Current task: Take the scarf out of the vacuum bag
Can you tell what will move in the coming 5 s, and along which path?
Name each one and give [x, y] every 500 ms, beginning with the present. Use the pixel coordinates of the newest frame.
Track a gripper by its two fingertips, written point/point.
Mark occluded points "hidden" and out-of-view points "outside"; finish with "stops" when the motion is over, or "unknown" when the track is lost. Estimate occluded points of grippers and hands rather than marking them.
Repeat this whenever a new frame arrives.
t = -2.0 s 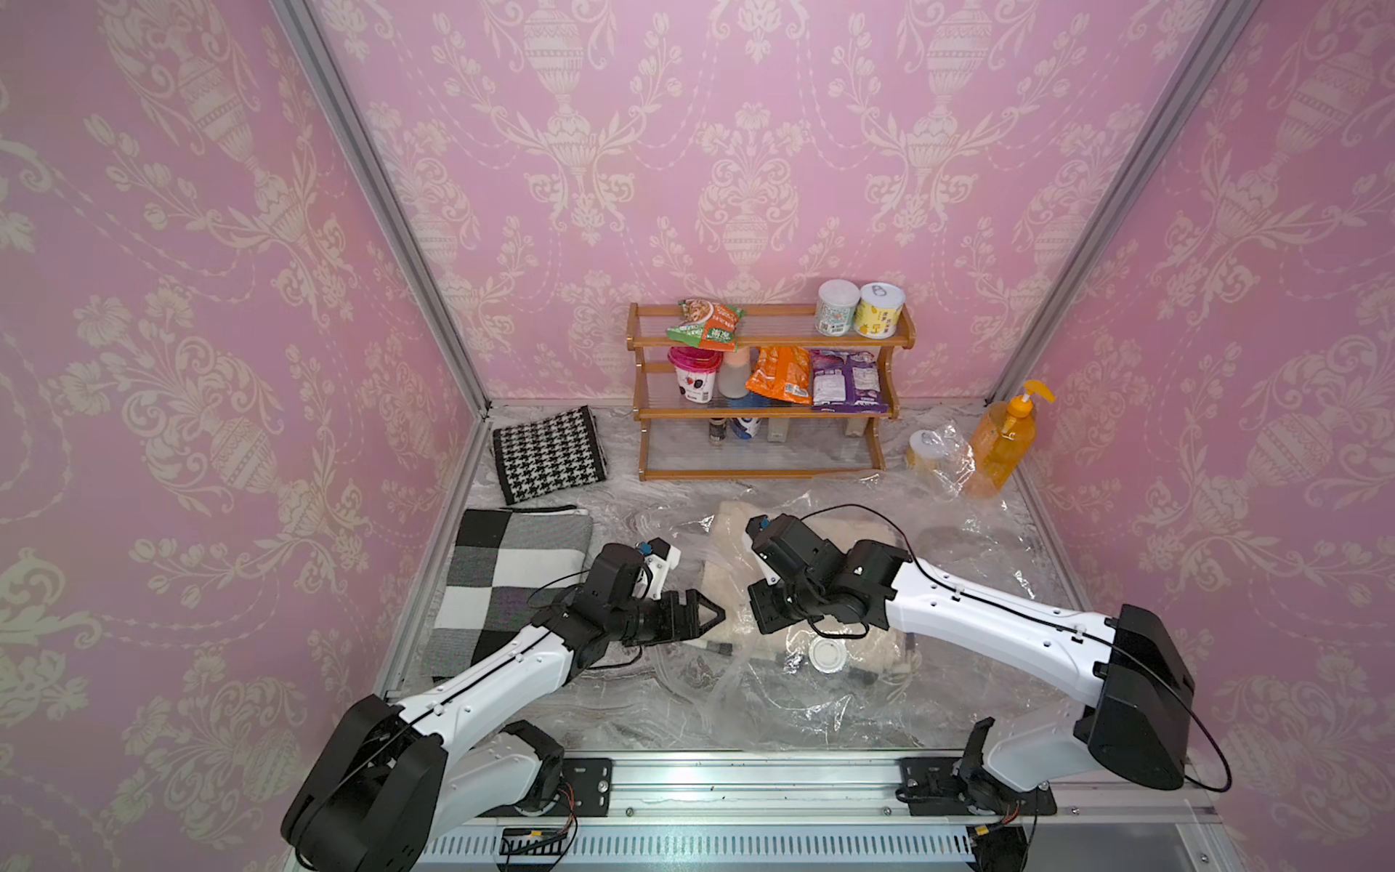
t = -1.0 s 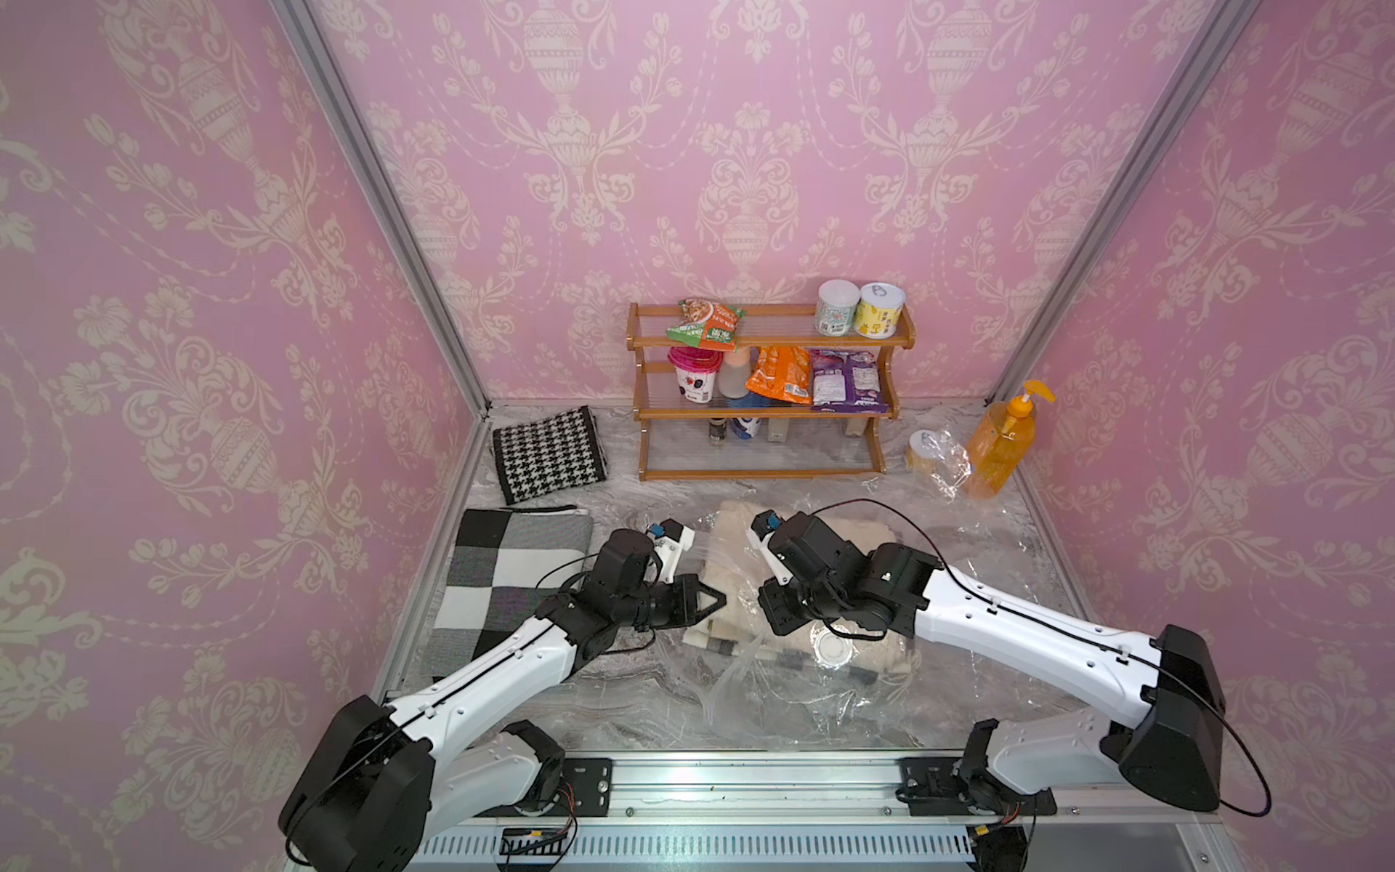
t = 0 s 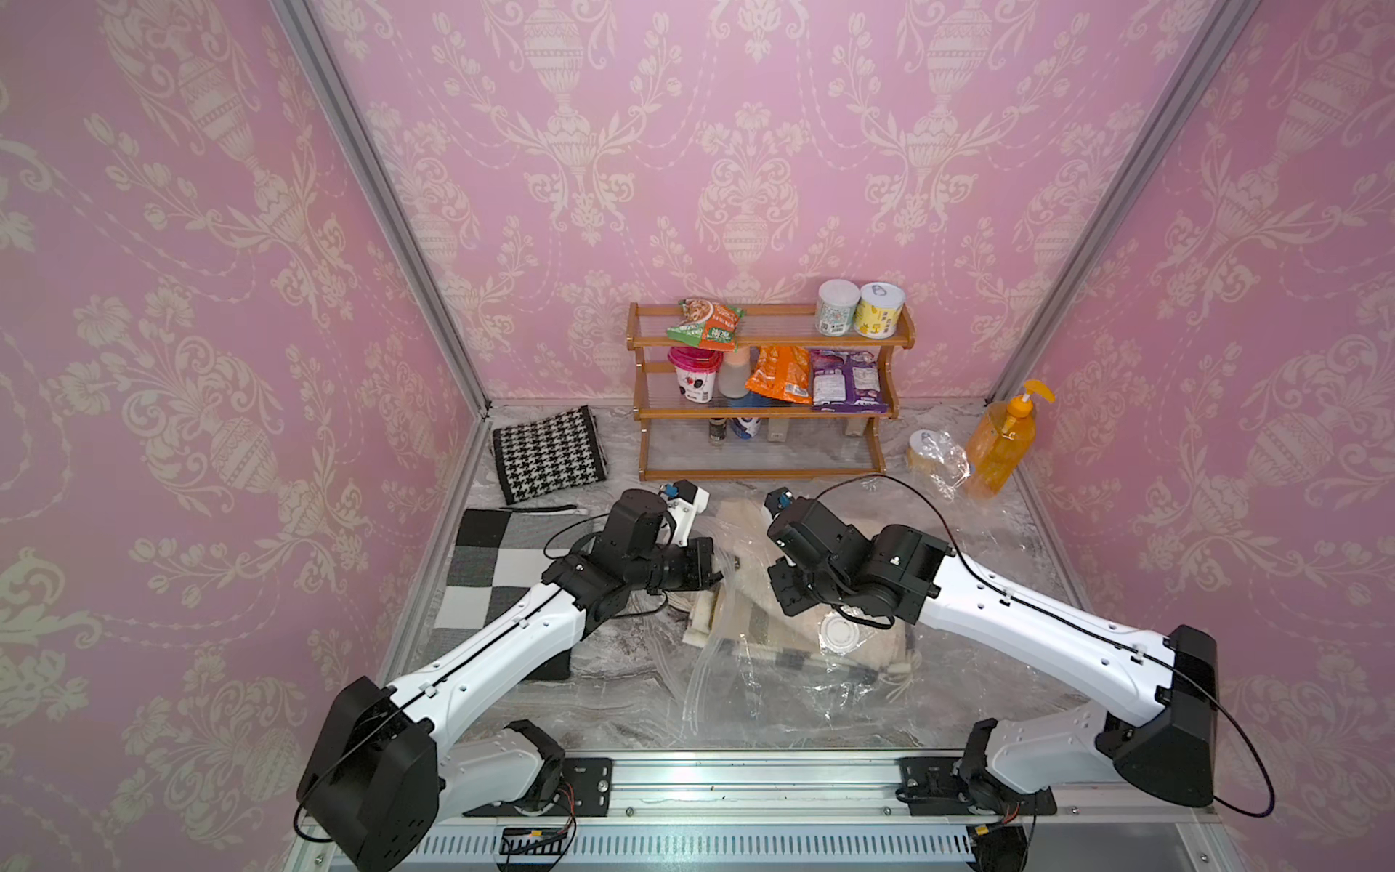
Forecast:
cream fluffy scarf: [806, 573] [806, 573] [806, 573] [806, 573] [806, 573] [802, 578] [796, 574] [765, 582] [717, 591] [673, 597] [639, 591]
robot's left gripper: [736, 564]/[737, 564] [734, 574]/[736, 574] [735, 578]/[737, 578] [736, 577]/[737, 576] [728, 587]/[730, 586] [719, 603]/[720, 603] [722, 564]/[724, 564] [676, 589]/[678, 589] [619, 597]/[621, 597] [579, 570]/[581, 570] [534, 536]/[536, 537]
robot's right gripper: [778, 576]/[783, 573] [727, 612]/[773, 586] [688, 632]/[745, 611] [735, 601]/[737, 600] [764, 592]/[765, 592] [796, 608]/[797, 608] [770, 569]/[770, 569] [768, 569]/[769, 569] [767, 579]/[767, 578] stops

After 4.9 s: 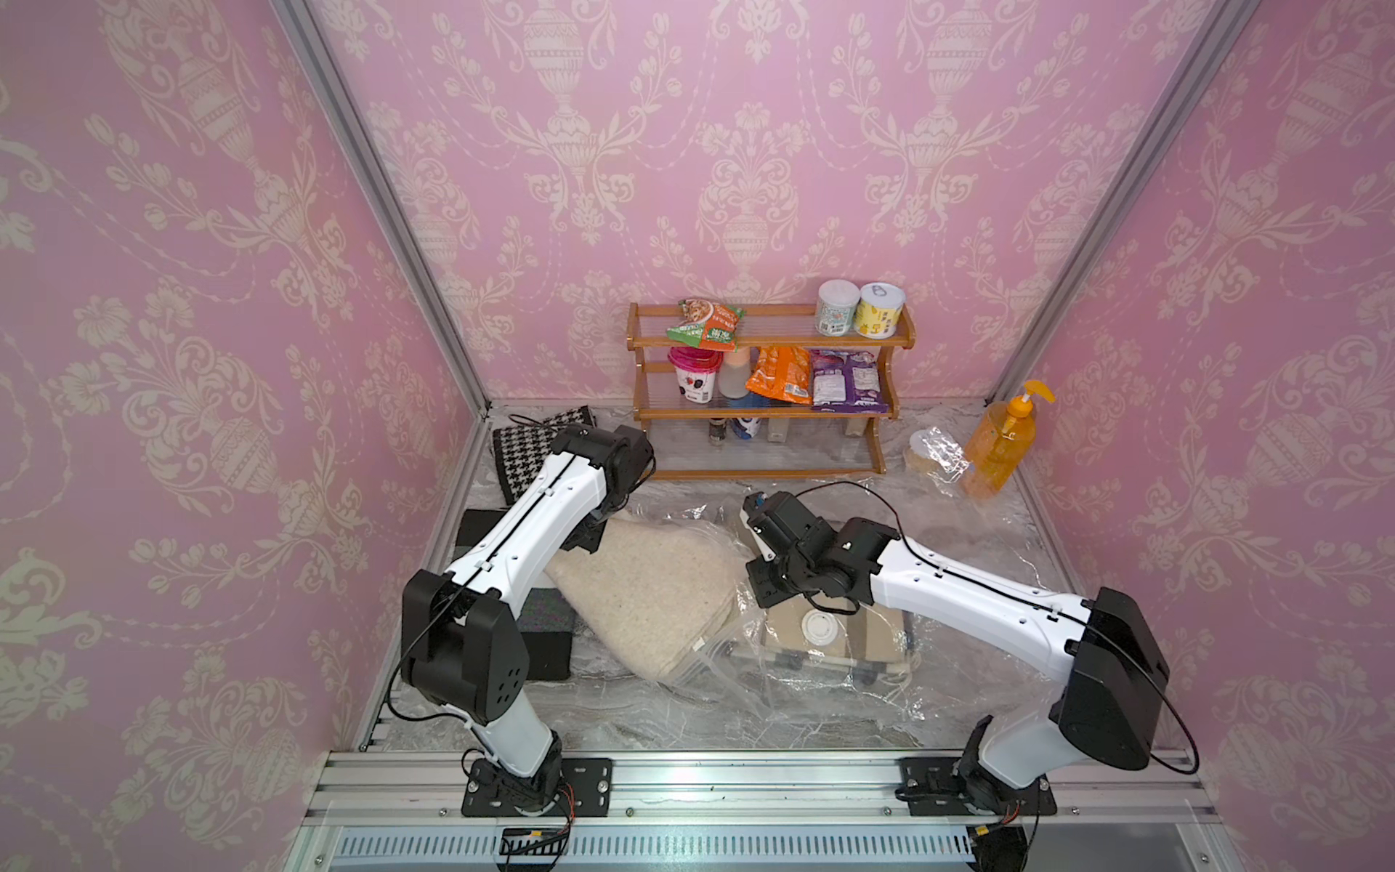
cream fluffy scarf: [650, 591] [573, 595] [538, 554] [521, 563] [515, 564] [501, 560] stops
tan scarf with brown stripes: [806, 591] [806, 591] [806, 591] [806, 591] [806, 591] [806, 591] [806, 591] [806, 591] [806, 585] [804, 560] [799, 553]
navy and cream plaid scarf: [798, 599] [798, 599] [798, 599] [798, 599] [798, 599] [798, 599] [798, 599] [798, 599] [798, 594] [793, 571] [790, 562]
robot's left gripper: [540, 539]/[542, 539] [503, 507]/[505, 508] [474, 466]/[476, 467] [441, 514]/[443, 514] [397, 510]/[463, 514] [515, 534]/[575, 516] [630, 556]/[676, 537] [659, 547]/[698, 528] stops
robot's right gripper: [758, 577]/[758, 577] [756, 580]/[756, 580] [755, 580]/[755, 580] [754, 581]/[754, 581] [752, 580]/[752, 580] [751, 573]/[751, 573] [756, 584]/[757, 584] [745, 604]/[798, 589] [805, 625]/[859, 654] [811, 588]/[858, 622] [797, 577]/[852, 594]

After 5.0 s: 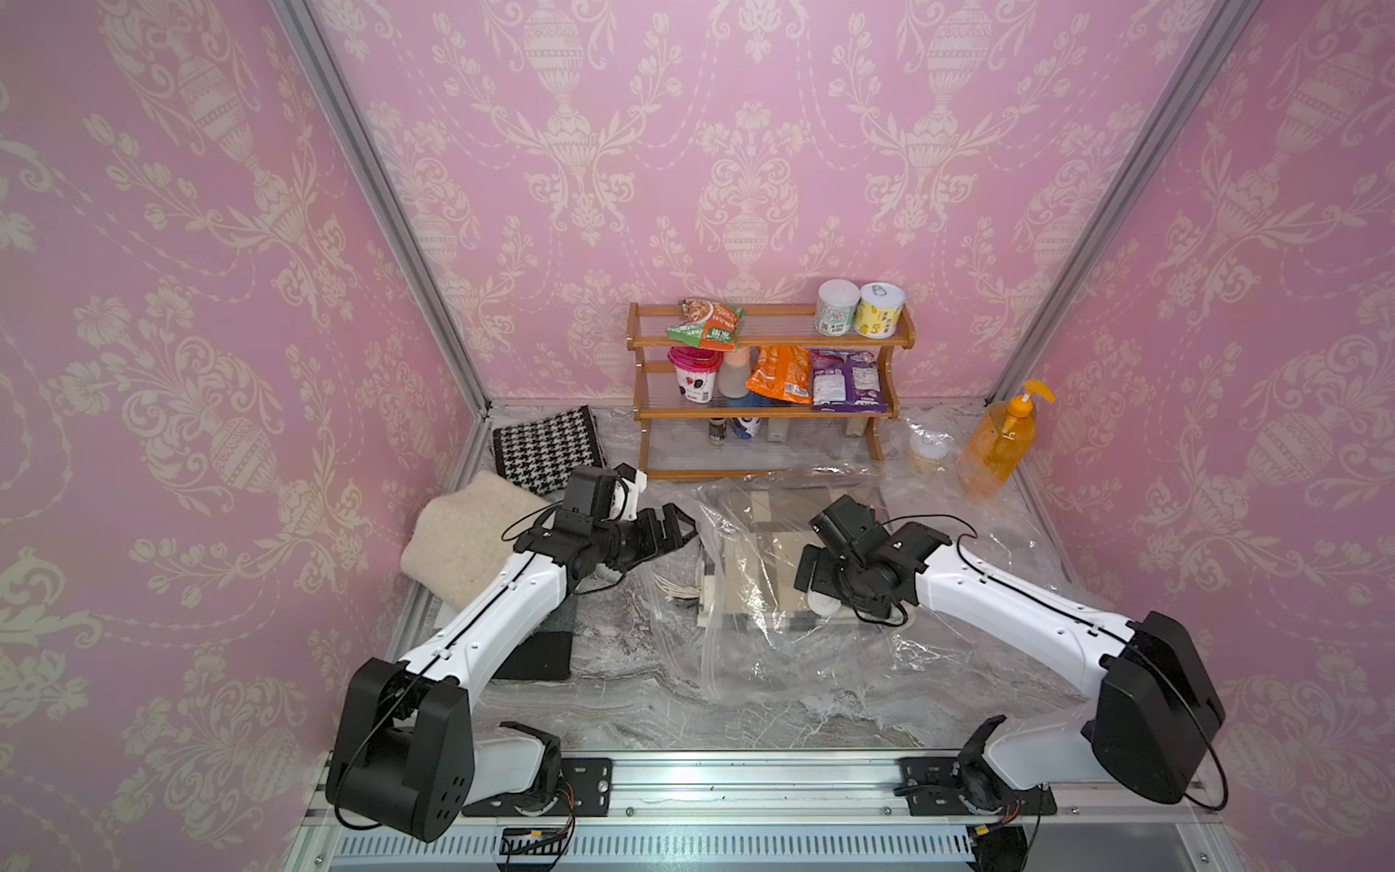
clear plastic vacuum bag: [859, 571] [846, 573] [853, 589] [858, 598] [859, 599] [859, 599] [860, 599] [867, 597] stops
robot's left gripper: [661, 547]/[700, 529] [653, 547]/[693, 529] [641, 550]/[681, 530] [577, 566]/[614, 532] [517, 572]/[540, 524] [507, 568]/[521, 518] [507, 565]/[520, 515] [523, 562]/[534, 514] [635, 565]/[660, 535] [667, 580]/[698, 558] [680, 599]/[711, 582]
robot's right gripper: [801, 578]/[856, 597] [735, 568]/[798, 558] [746, 567]/[812, 560] [637, 576]/[701, 559] [624, 640]/[685, 617] [611, 637]/[670, 619] [669, 611]/[692, 605] [715, 599]/[715, 599] [776, 582]/[777, 582] [759, 604]/[760, 603] [741, 619]/[741, 619]

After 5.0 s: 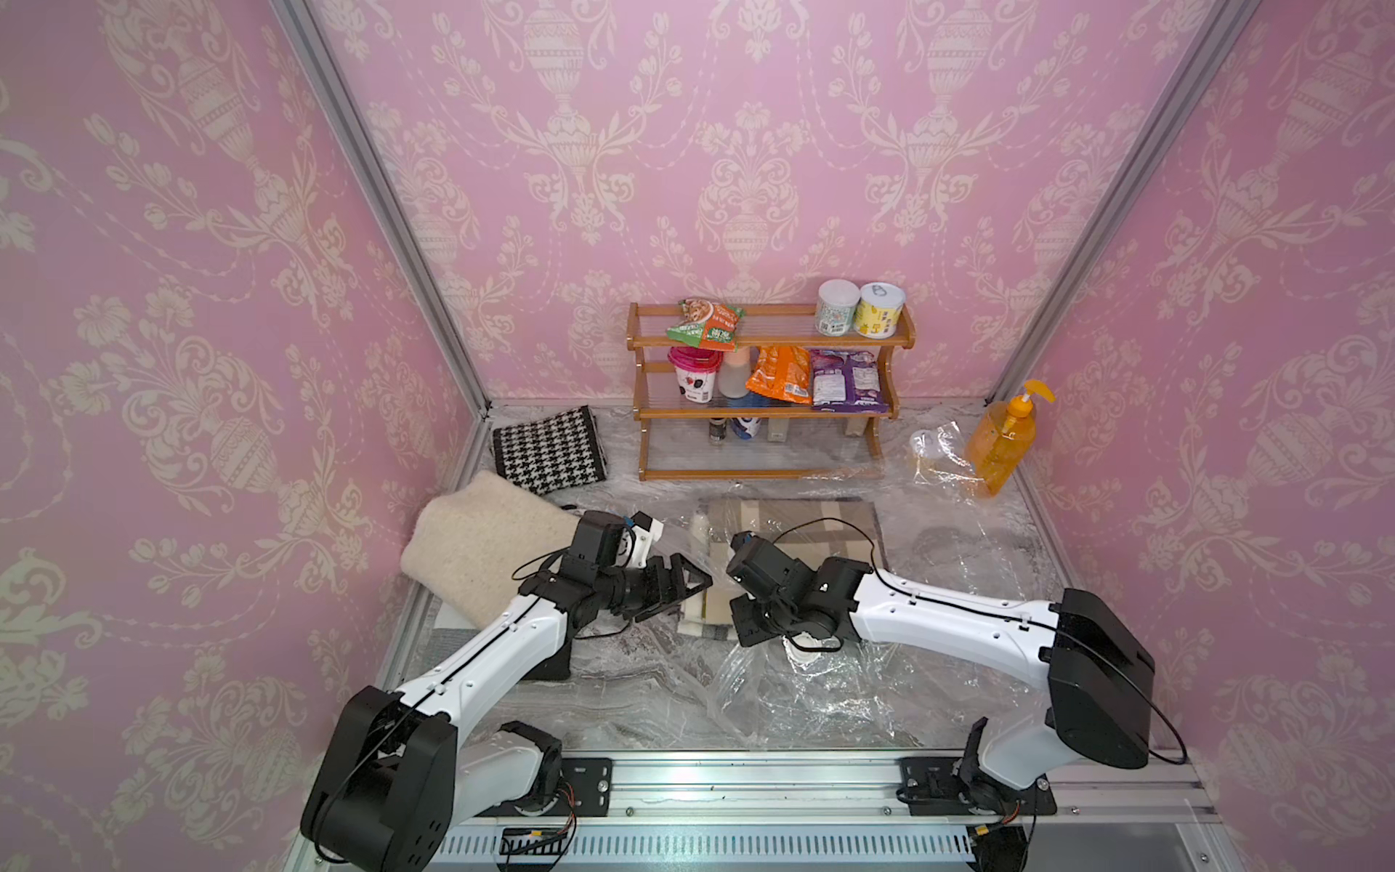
robot's left gripper: [680, 599]/[711, 583] [694, 602]/[714, 595] [703, 590]/[723, 584] [738, 576]/[741, 576] [743, 560]/[747, 559] [708, 591]/[750, 583] [698, 614]/[741, 601] [713, 623]/[748, 603] [723, 620]/[742, 608] [735, 605]/[736, 604] [734, 585]/[736, 584]
robot's right gripper: [741, 619]/[741, 619] [752, 616]/[753, 616] [753, 612]/[754, 612] [768, 621]/[769, 621] [770, 618]/[772, 617] [773, 616]/[775, 616] [774, 616]/[776, 616] [774, 616]/[776, 616] [774, 616]/[776, 616] [769, 610]/[772, 610] [718, 579]/[721, 578]

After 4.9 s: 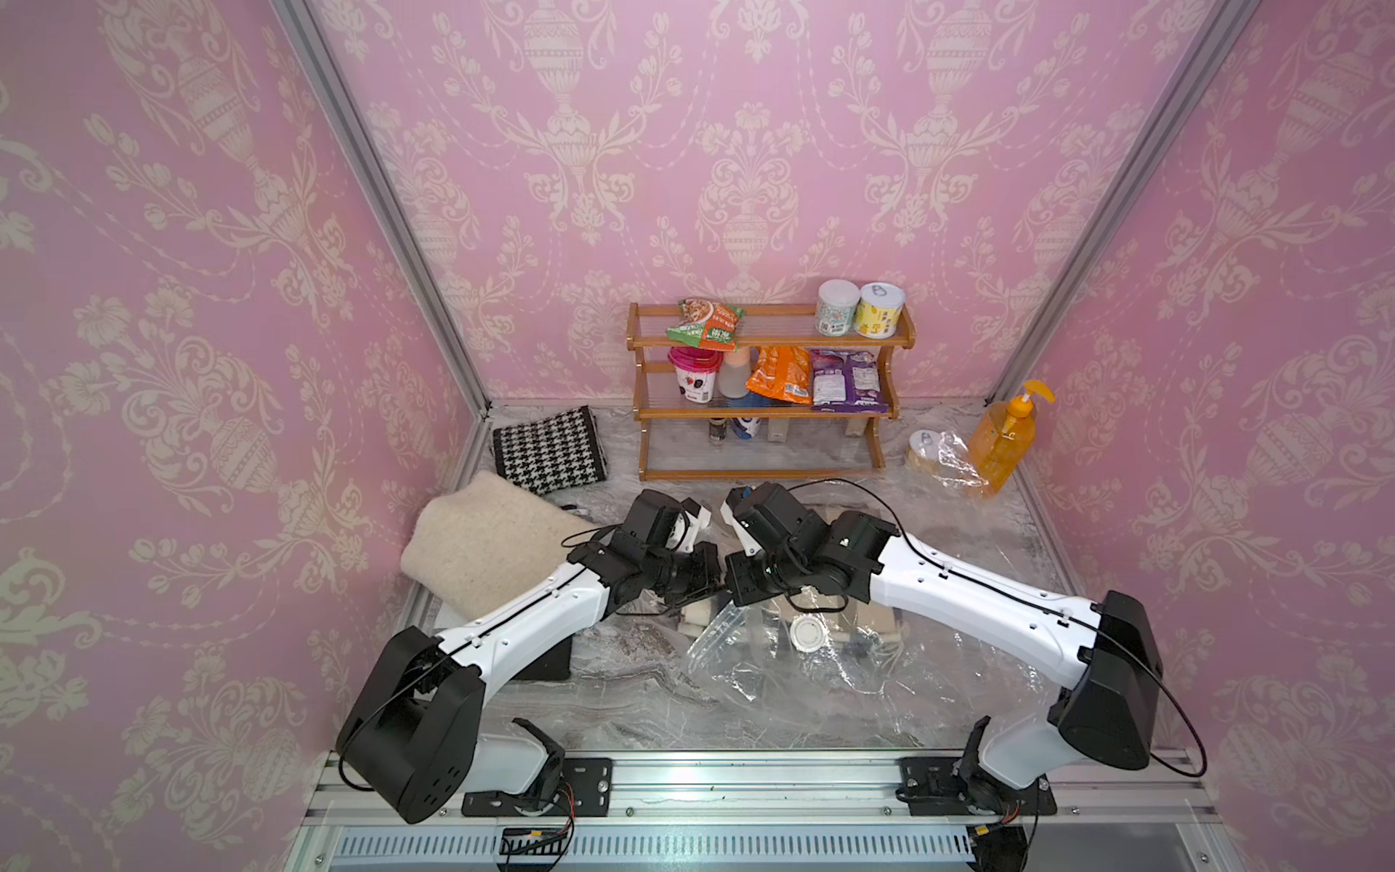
tan scarf with brown stripes: [802, 573] [792, 574] [764, 579] [737, 584] [705, 592] [669, 601] [635, 588] [577, 568] [540, 561] [524, 567] [517, 570]
robot's left gripper: [737, 584]/[738, 583] [723, 589]/[724, 588] [695, 581]/[698, 581] [659, 588]/[662, 588] [620, 614]/[622, 614] [572, 624]/[574, 624] [548, 545]/[550, 546] [523, 498]/[526, 499] [475, 489]/[477, 490] [435, 514]/[438, 513] [404, 517]/[408, 515]

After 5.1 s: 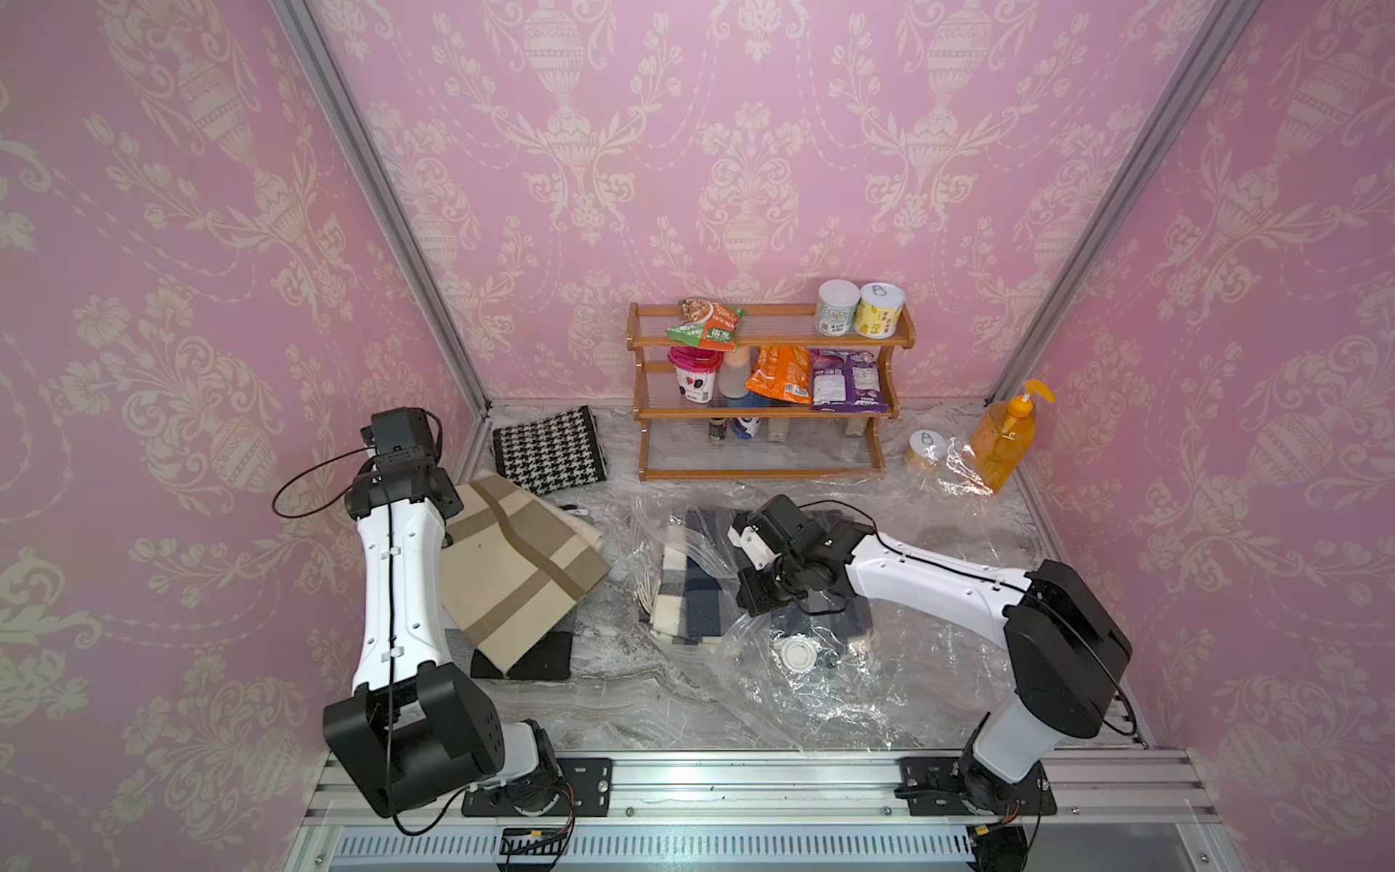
robot's left gripper: [391, 521]/[424, 507] [397, 513]/[459, 481] [487, 515]/[534, 483] [607, 547]/[645, 525] [657, 582]/[694, 564] [668, 599]/[701, 579] [682, 604]/[712, 584] [699, 601]/[718, 588] [717, 605]/[736, 590] [719, 590]/[739, 576] [719, 602]/[740, 588]
robot's right gripper: [738, 602]/[741, 601] [737, 601]/[740, 599] [734, 595]/[737, 594] [737, 605]/[740, 604] [742, 598]/[747, 597] [751, 598]/[756, 597] [755, 597]/[761, 596] [754, 592]/[760, 591] [756, 578]/[763, 576] stops

